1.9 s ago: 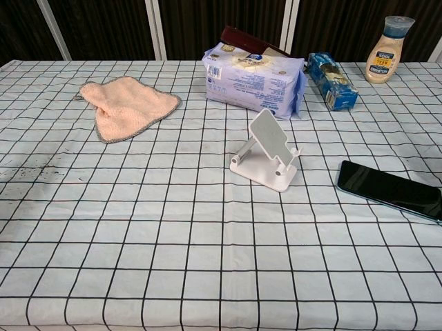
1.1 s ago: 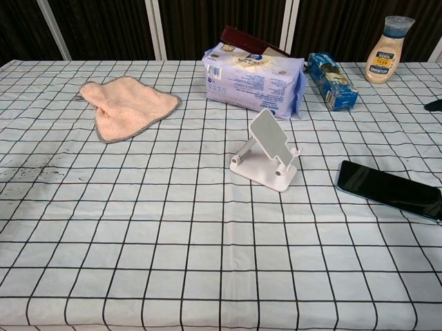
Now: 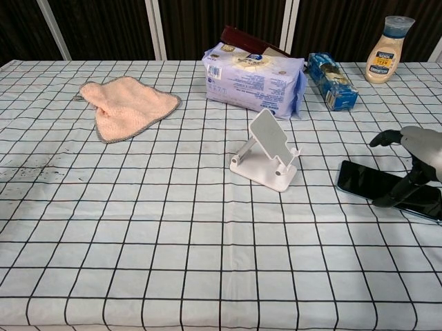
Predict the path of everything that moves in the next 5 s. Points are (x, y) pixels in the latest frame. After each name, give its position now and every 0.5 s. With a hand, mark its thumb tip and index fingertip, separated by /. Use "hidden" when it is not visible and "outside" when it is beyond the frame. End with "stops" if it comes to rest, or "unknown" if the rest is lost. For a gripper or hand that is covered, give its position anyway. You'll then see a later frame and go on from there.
black smartphone with blue edges: (394, 192) (394, 192) (394, 192) (394, 192) (394, 192) (394, 193) (401, 195) (411, 182) (421, 151) (416, 109) (367, 74)
five-fingered robot hand: (373, 203)/(370, 145) (382, 206)/(379, 156) (385, 210)/(384, 167) (384, 210)/(385, 172) (384, 210)/(385, 173) (384, 210)/(385, 174) (392, 213)/(392, 175) (404, 202)/(403, 164) (419, 175)/(420, 137) (403, 127)/(413, 93) (357, 94)/(363, 66)

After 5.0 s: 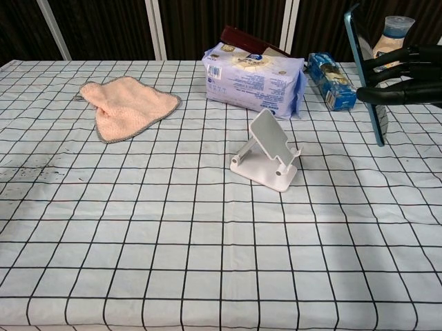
black smartphone with blue edges: (367, 74) (332, 79) (306, 92) (291, 98) (281, 100) (274, 104) (272, 107) (271, 108) (271, 108) (274, 105) (289, 93)
five-fingered robot hand: (357, 94)/(363, 66) (320, 100)/(339, 66) (292, 112)/(317, 80) (276, 117)/(301, 87) (266, 119)/(293, 89) (259, 122)/(287, 92) (257, 125)/(285, 94) (256, 126)/(285, 94) (256, 126)/(285, 94) (259, 123)/(288, 92) (274, 112)/(302, 81)

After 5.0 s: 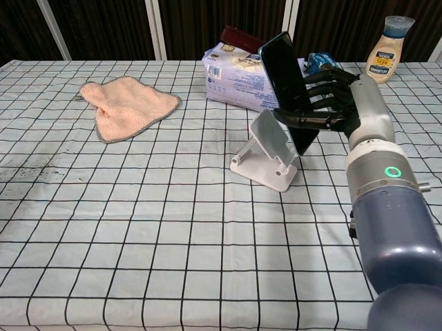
black smartphone with blue edges: (289, 93) (327, 77) (434, 52) hidden hidden (439, 160) (434, 195) (431, 205) stops
five-fingered robot hand: (274, 112)/(302, 81) (311, 99)/(340, 63) (422, 76)/(441, 45) outside outside outside outside outside outside outside outside
human hand on the left: outside outside outside outside outside outside outside outside outside (428, 86)/(404, 77) (284, 145)/(245, 139)

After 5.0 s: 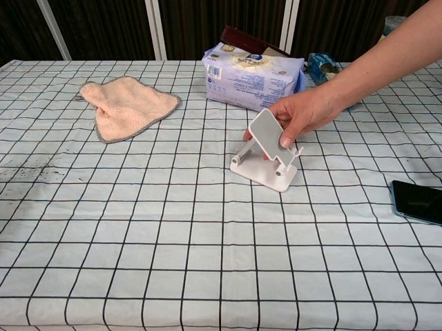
white folding phone stand: (266, 152) (263, 154) (261, 154) (261, 155) (260, 148) (288, 149) (294, 150) (293, 151) (292, 150) (292, 151) (290, 154)
human hand on the left: (284, 145)/(245, 139) (279, 149)/(243, 141) (277, 151)/(244, 142) (280, 157)/(235, 151) (271, 146)/(230, 158) (304, 147)/(258, 153) (311, 146)/(264, 154) (309, 146)/(264, 154) (306, 139)/(270, 144) (304, 137)/(273, 141) (302, 140)/(271, 143)
human hand on the right: outside outside outside outside outside (376, 125)/(345, 150) (357, 132)/(329, 157) (348, 135)/(318, 162) (347, 135)/(317, 162) (345, 135)/(317, 161) outside

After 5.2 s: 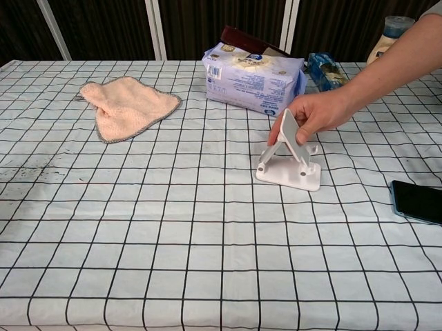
white folding phone stand: (289, 155) (321, 162) (331, 163) (331, 163) (331, 163) (331, 162) (333, 155) stops
human hand on the left: (300, 141)/(269, 144) (340, 148)/(298, 148) outside outside outside (346, 148)/(315, 145) (376, 158)/(347, 154) (425, 183)/(396, 179) (435, 181)/(412, 179) outside outside

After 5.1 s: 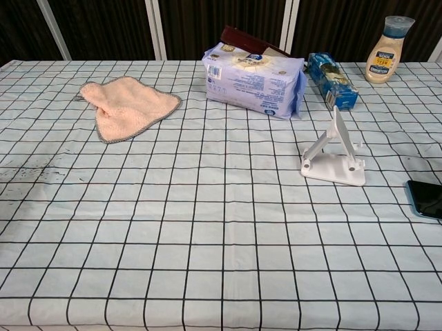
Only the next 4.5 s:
white folding phone stand: (334, 152) (334, 152) (334, 152) (334, 152) (334, 152) (334, 152) (335, 153) (342, 150) (361, 140) (373, 139)
five-fingered robot hand: outside outside outside (441, 153)/(436, 74) (380, 153)/(377, 74) (339, 151)/(339, 92) (323, 146)/(327, 110) (331, 137)/(338, 113) (352, 128)/(359, 104) (364, 126)/(371, 104)

